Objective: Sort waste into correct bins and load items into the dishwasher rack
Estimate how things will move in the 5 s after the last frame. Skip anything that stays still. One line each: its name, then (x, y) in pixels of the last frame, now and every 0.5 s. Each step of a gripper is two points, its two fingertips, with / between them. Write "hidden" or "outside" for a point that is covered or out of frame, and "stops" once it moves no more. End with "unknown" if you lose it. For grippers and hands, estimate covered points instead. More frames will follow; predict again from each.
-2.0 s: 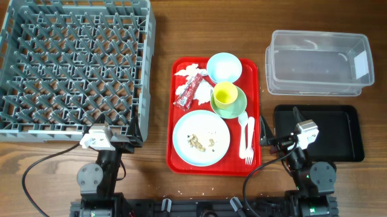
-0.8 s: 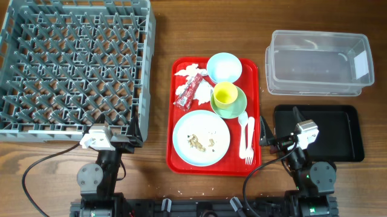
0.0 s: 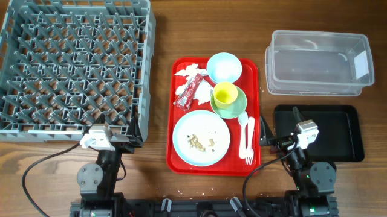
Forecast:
robot's left gripper: (104, 114)/(134, 114) (136, 119)/(155, 126) (148, 120)/(162, 138) (130, 96)/(160, 96) (179, 93)/(207, 96) (192, 97)/(207, 98) (206, 96)/(229, 100) (223, 88)/(242, 95) (229, 93)/(245, 101) (230, 97)/(243, 104) (234, 102)/(238, 104)

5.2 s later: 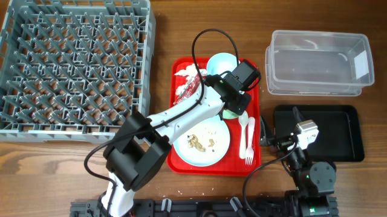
yellow cup: hidden hidden (131, 46) (104, 40) (101, 48) (88, 59) (83, 62) stops
robot's left gripper: (237, 100)/(237, 100) (223, 70)/(223, 70) (127, 38)/(127, 38) (101, 34)/(101, 33) (98, 42)/(98, 42) (82, 56)/(83, 47) (67, 65)/(71, 55) (81, 42)/(81, 42) (89, 50)/(89, 50) (69, 58)/(69, 58) (102, 46)/(102, 45)

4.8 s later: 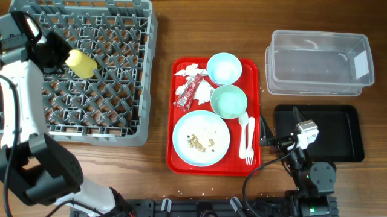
red wrapper: (188, 92) (188, 92) (188, 92) (188, 92) (188, 92) (188, 92) (188, 92) (188, 92) (189, 92) (194, 87) (244, 61)
robot's left gripper: (69, 49)/(69, 49) (144, 64)/(169, 54) (138, 77)/(168, 69) (49, 101)/(71, 73) stops
robot's right gripper: (262, 116)/(293, 108) (262, 116)/(293, 108) (262, 116)/(293, 108) (256, 120)/(281, 109) (272, 108)/(280, 91) (171, 67)/(201, 59) (174, 77)/(193, 81) (183, 86)/(198, 90) (185, 88)/(196, 92) (196, 87)/(196, 87) (253, 42)/(253, 42)

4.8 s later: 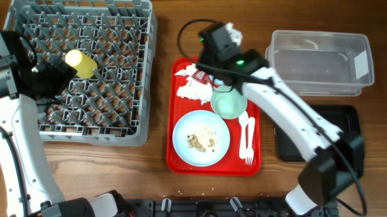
red wrapper: (204, 71) (304, 46) (307, 70) (307, 75) (307, 75) (307, 75) (307, 75) hidden (307, 75) stops
large crumpled white napkin: (196, 90) (196, 90) (196, 90) (196, 90) (196, 90) (234, 44) (295, 35) hidden (310, 74) stops
robot's right gripper: (212, 59)/(212, 59) (314, 33)/(320, 43) (256, 23)/(270, 33) (180, 83)/(204, 83) (186, 90)/(203, 91) (202, 53)/(202, 53) (311, 24)/(316, 29) (258, 29)/(271, 36) (174, 67)/(197, 61) (182, 75)/(199, 70) (197, 53)/(198, 53)

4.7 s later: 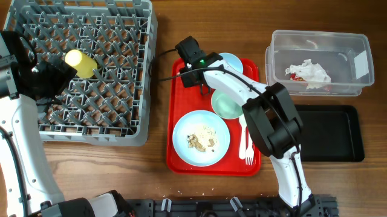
robot's left gripper: (48, 102)/(70, 73) (48, 102)/(70, 73) (48, 102)/(70, 73) (48, 102)/(70, 73) (48, 102)/(70, 73) (48, 102)/(70, 73) (48, 102)/(70, 73) (48, 102)/(70, 73) (135, 87)/(157, 69) (217, 97)/(247, 103) (234, 94)/(258, 101)
robot's right gripper: (193, 76)/(194, 76) (252, 26)/(253, 26) (297, 36)/(321, 55) (247, 72)/(275, 79) (203, 96)/(223, 96) (204, 98)/(224, 101) (287, 60)/(317, 80) (325, 73)/(353, 98) stops

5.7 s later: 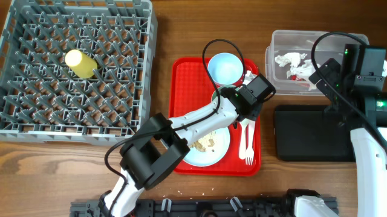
pale green bowl: (229, 102) (229, 101) (225, 100) (211, 86) (167, 57) (122, 51) (116, 60) (119, 62) (117, 66) (113, 73) (109, 79)
robot's left gripper: (242, 102)/(253, 106) (240, 106)/(247, 109) (242, 106)/(242, 106) (240, 104)/(240, 104) (176, 44)/(176, 44) (126, 40)/(126, 40) (117, 47)/(117, 47) (117, 49)/(117, 49) (117, 52)/(117, 52) (105, 67)/(107, 58) (80, 69)/(80, 69)

